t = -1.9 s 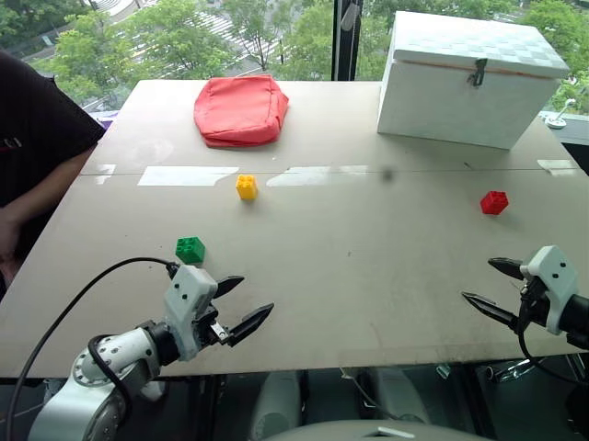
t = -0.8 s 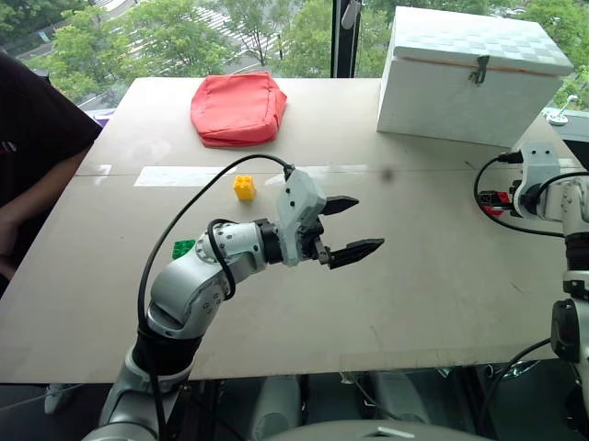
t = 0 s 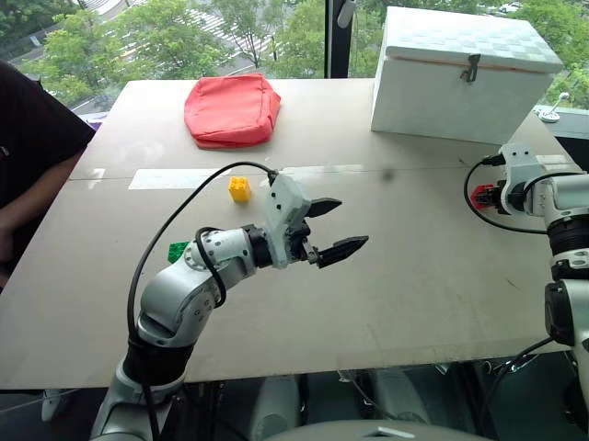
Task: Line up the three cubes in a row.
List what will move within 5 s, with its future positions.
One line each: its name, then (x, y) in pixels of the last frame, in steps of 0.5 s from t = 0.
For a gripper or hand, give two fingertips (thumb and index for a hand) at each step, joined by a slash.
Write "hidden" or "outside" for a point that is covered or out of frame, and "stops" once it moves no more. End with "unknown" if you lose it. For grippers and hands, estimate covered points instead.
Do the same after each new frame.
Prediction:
red toy brick: (484, 197) (413, 216) (378, 229) (379, 231) (381, 230) (381, 230) stops
green toy brick: (182, 255) (182, 255) (182, 255) (182, 255) hidden hidden (182, 255) (192, 247) (198, 235) (270, 230) (327, 230)
left gripper: (342, 202)/(369, 237) (302, 232)/(326, 271) (284, 246)/(308, 287) (281, 251)/(304, 293) (255, 232)/(284, 264) (232, 196)/(265, 210) (226, 182)/(257, 184) (174, 219)/(211, 218) (188, 225)/(214, 228) (268, 225)/(280, 238) (328, 222)/(331, 241)
right gripper: (486, 190)/(476, 198) (413, 206)/(409, 224) (378, 216)/(379, 238) (377, 216)/(381, 248) (380, 209)/(386, 246) (400, 193)/(393, 239) (426, 188)/(401, 240) (415, 202)/(397, 259) (411, 211)/(396, 270) (425, 232)/(407, 287) (443, 248)/(418, 298)
human hand: (6, 259)/(0, 266) (10, 258)/(1, 264) (11, 258)/(2, 263) (11, 258)/(2, 264) (16, 263)/(6, 276) (18, 263)/(10, 278) (14, 264)/(5, 280) (21, 261)/(12, 277) (24, 258)/(16, 273) stops

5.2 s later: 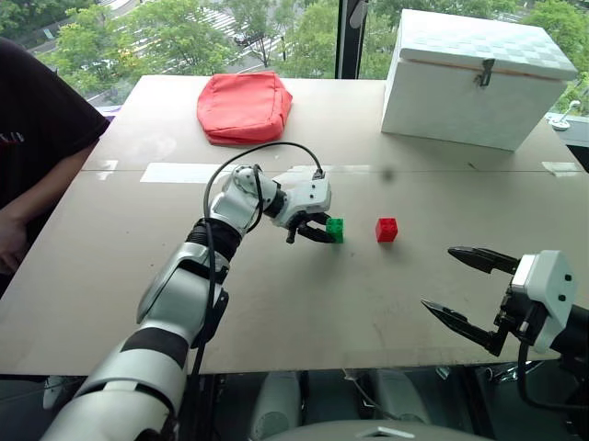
yellow toy brick: hidden hidden hidden hidden hidden (252, 186) (259, 184) (281, 205) (289, 225) (294, 230) (294, 233)
left gripper: (335, 221)/(336, 240) (337, 221)/(338, 239) (339, 221)/(340, 240) (335, 214)/(336, 241) (292, 190)/(306, 211) (240, 171)/(268, 173) (252, 176)/(271, 180) (284, 195)/(293, 212) (295, 215)/(299, 235) (300, 218)/(303, 240) (299, 218)/(301, 245)
right gripper: (447, 250)/(421, 300) (448, 252)/(421, 302) (449, 255)/(421, 303) (451, 254)/(423, 302) (449, 247)/(421, 295) (442, 236)/(414, 285) (441, 235)/(414, 283) (440, 241)/(414, 290) (439, 244)/(413, 294) (440, 246)/(413, 295) (444, 249)/(417, 298)

